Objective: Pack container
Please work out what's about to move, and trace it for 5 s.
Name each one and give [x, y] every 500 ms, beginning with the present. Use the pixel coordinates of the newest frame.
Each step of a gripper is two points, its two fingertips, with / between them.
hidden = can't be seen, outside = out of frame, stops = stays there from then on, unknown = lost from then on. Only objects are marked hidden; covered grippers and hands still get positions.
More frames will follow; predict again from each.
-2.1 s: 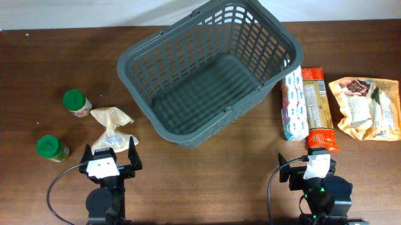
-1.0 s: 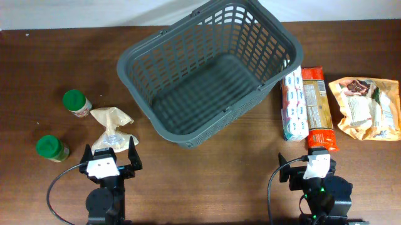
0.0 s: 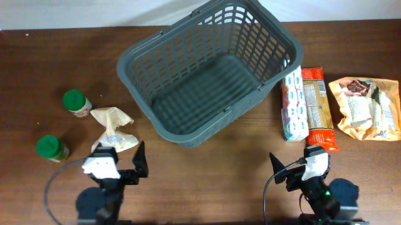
grey plastic basket: [210, 72] [210, 72] [210, 72] [210, 72] [210, 72] [210, 71] [208, 64] [208, 58] stops
robot's left gripper: [104, 144]/[138, 142] [54, 92]/[103, 86] [101, 69]/[129, 75] [188, 130]/[194, 139] [217, 153]/[217, 153] [218, 151]/[218, 151] [196, 133]/[196, 133] [173, 117]/[173, 117] [167, 112]/[167, 112] [139, 102]/[148, 107] [72, 97]/[88, 98]
robot's right gripper: [273, 155]/[303, 145] [297, 130]/[335, 123] [298, 77]/[330, 72] [278, 66]/[297, 63] [276, 62]/[276, 62] [268, 61]/[268, 61] [264, 70]/[264, 70] [256, 81]/[256, 81] [258, 81]/[258, 81] [298, 46]/[298, 46] [337, 61]/[337, 61]

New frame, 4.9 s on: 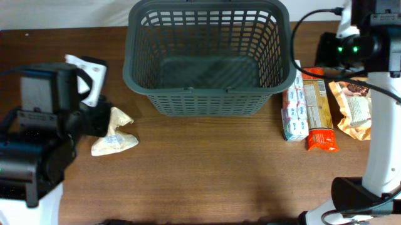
orange food pouch: [367, 109] [367, 109] [367, 109] [367, 109] [370, 108] [365, 97] [336, 75] [285, 60] [234, 45] [224, 64] [219, 69]
robot's left gripper: [86, 98]/[98, 100] [59, 93]/[99, 89] [73, 95]/[108, 90] stops
robot's right gripper: [325, 56]/[325, 56] [380, 62]/outside [358, 79]/[395, 87] [350, 106]/[382, 111] [363, 113]/[369, 113] [364, 111]/[369, 112] [354, 29]/[359, 30] [248, 25]/[251, 24] [226, 47]/[228, 46] [226, 68]/[228, 67] [222, 58]/[239, 50]

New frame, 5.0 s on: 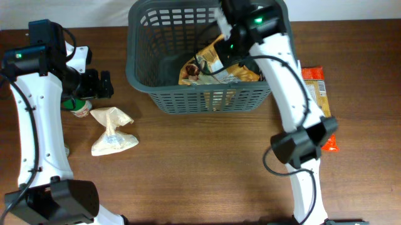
orange spaghetti packet: [318, 109] [318, 109] [318, 109] [318, 109] [319, 109] [327, 79] [258, 48] [211, 27] [212, 56] stops
robot's right gripper: [222, 58]/[239, 50] outside [338, 72]/[366, 84] [310, 98]/[333, 107] [316, 108]/[317, 108] [344, 60]/[345, 61] [268, 26]/[269, 26] [221, 27]/[221, 27] [211, 55]/[215, 43] [252, 19]/[265, 5] [343, 37]/[365, 42]

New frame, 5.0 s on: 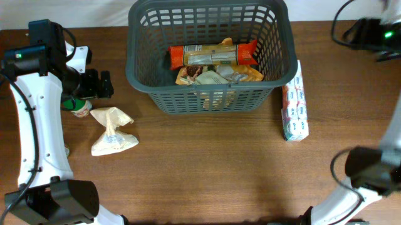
tissue multipack: [294, 103] [294, 104] [309, 84] [319, 41] [233, 37] [215, 55] [217, 58] [222, 62] [222, 63] [215, 71] [212, 70]
robot's right gripper: [343, 37]/[365, 42] [283, 88]/[302, 92] [292, 97]/[294, 98] outside [219, 41]/[219, 37] [207, 61]/[207, 59] [212, 57]/[213, 54] [220, 67]/[221, 65] [221, 64]/[221, 60] [213, 54]/[228, 23] outside

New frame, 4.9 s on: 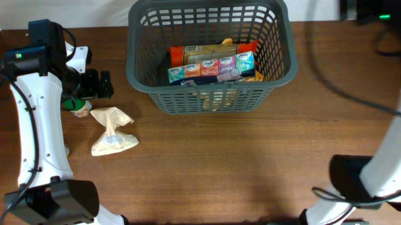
cream plastic bag: [113, 131] [113, 131] [113, 131] [113, 131] [113, 131] [112, 131] [96, 91] hidden hidden hidden [227, 34]
robot's left gripper: [73, 95]/[109, 90] [73, 95]/[109, 90] [72, 84]/[107, 81] [76, 94]/[110, 88] [98, 116]/[126, 110] [121, 119]/[122, 119] [110, 92]/[112, 92] outside [224, 34]/[224, 35] [240, 31]/[240, 64] [156, 3]/[188, 35]
robot's right gripper: outside [361, 40]/[392, 51] [356, 47]/[385, 60] stops

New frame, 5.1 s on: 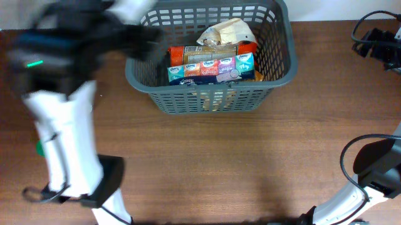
green-lidded jar with white label: hidden hidden hidden [77, 103] [78, 104] [79, 104] [116, 76] [152, 48] [177, 33] hidden hidden
robot's left gripper: [109, 4]/[151, 29] [52, 75]/[83, 66] [65, 99]/[89, 90] [64, 106]/[88, 98] [70, 112]/[92, 104] [74, 113]/[91, 108] [61, 87]/[79, 81] [101, 1]/[126, 16] [167, 28]/[178, 46] [161, 42]/[172, 58] [154, 44]/[176, 64]

